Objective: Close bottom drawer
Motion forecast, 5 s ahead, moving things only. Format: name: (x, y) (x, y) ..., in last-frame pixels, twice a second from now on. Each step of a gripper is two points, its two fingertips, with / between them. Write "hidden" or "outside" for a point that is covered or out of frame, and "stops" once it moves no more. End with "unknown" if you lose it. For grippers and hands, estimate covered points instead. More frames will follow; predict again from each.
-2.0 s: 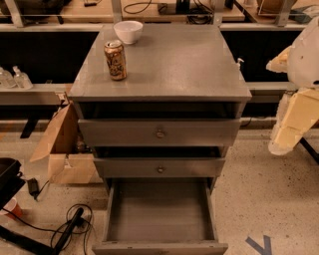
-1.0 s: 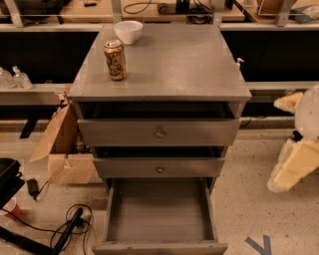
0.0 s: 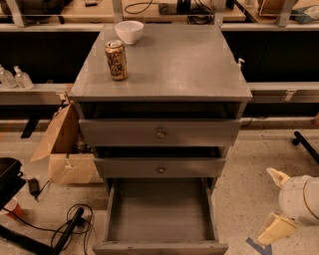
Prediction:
robot gripper: (268, 170)/(258, 242) (266, 177)/(254, 246) (260, 193)/(249, 251) (253, 209)/(245, 253) (246, 217)/(239, 253) (239, 226)/(233, 253) (230, 242)/(226, 253) (220, 252)/(218, 253) outside outside outside

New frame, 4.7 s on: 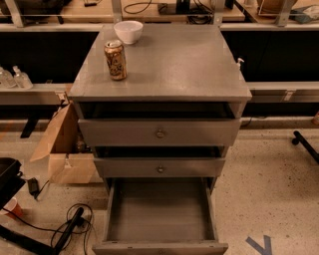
grey wooden drawer with knob: (160, 217) (160, 217) (160, 216) (160, 214) (160, 213) (160, 211) (161, 209) (161, 207) (160, 206) (160, 203) (160, 201)
robot gripper: outside outside outside outside (184, 253)/(184, 253) (183, 249)/(183, 251) (183, 245)/(183, 248) (181, 243)/(181, 246) (180, 240)/(180, 242) (179, 233)/(179, 236) (177, 228)/(177, 231)

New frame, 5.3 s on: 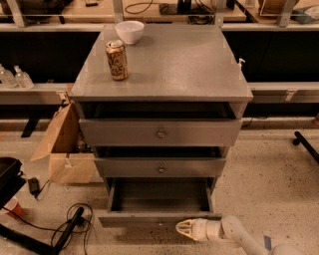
robot gripper: (176, 226)/(176, 229) (175, 224)/(175, 227) (174, 224)/(174, 227) (174, 224)/(174, 227) (173, 225)/(173, 227) (174, 221)/(174, 243) (175, 219)/(176, 251) (174, 219)/(173, 240) (171, 225)/(171, 230) (171, 226)/(171, 228) (170, 225)/(170, 227)

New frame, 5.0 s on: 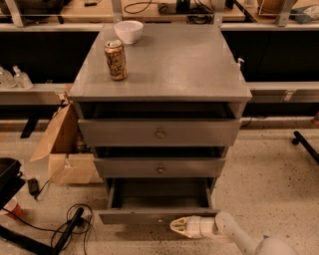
grey wooden drawer with knob: (160, 198) (160, 195) (160, 193) (160, 191) (160, 190) (160, 188) (160, 187) (160, 186) (160, 185) (160, 184) (160, 182)
robot gripper: (170, 225)/(170, 227) (169, 220)/(169, 223) (170, 218)/(170, 221) (171, 212)/(171, 215) (171, 208)/(171, 210) (171, 205)/(171, 207) (172, 201)/(172, 204) (173, 201)/(173, 203) (173, 197)/(173, 199) (173, 194)/(173, 197) (173, 191)/(173, 194)

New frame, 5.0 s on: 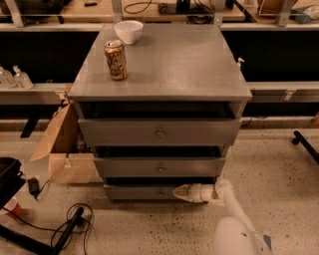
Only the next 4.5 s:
robot gripper: (173, 191)/(173, 194) (174, 192)/(174, 194) (175, 192)/(175, 194) (202, 189)/(203, 192) (220, 182)/(221, 187) (229, 177)/(230, 184) (225, 181)/(226, 189) (226, 200)/(227, 210) (227, 205)/(228, 224) (227, 203)/(229, 231)

